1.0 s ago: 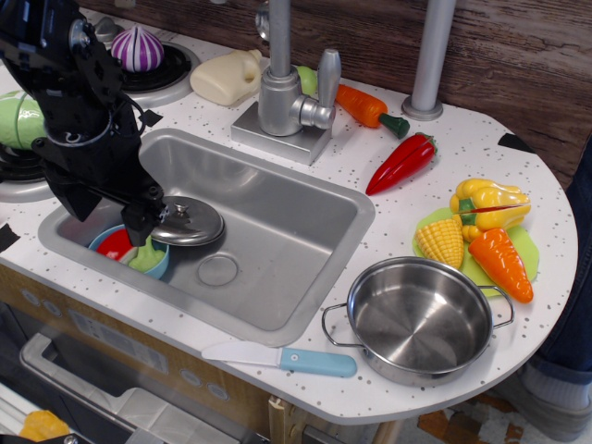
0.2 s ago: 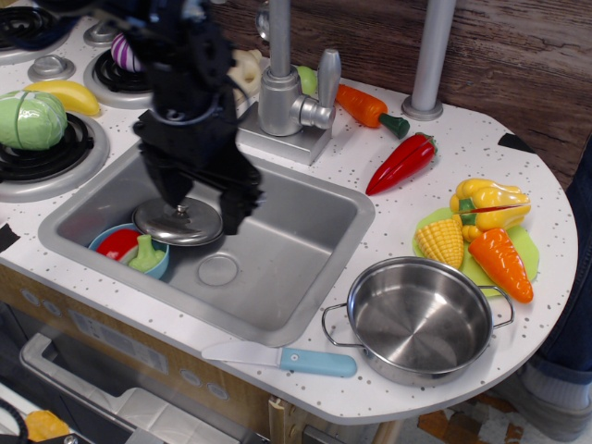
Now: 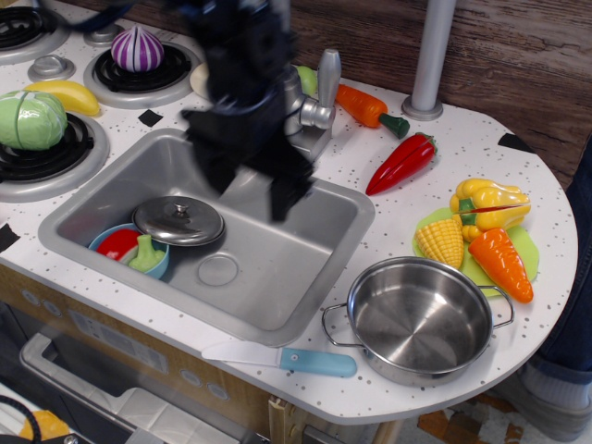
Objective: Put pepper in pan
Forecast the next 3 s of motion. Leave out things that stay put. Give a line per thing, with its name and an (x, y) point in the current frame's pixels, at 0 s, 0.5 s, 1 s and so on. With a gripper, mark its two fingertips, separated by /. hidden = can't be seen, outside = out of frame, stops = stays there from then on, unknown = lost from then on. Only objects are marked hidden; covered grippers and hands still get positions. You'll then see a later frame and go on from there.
red chili pepper: (403, 164) (403, 164) (401, 162) (394, 157) (390, 158) (384, 164) (393, 197)
black robot gripper: (219, 191)/(278, 219) (299, 150)/(355, 181) (340, 147)/(390, 177) (363, 157)/(406, 182) (368, 162)/(405, 181) (360, 169)/(401, 185) (365, 204)/(413, 216)

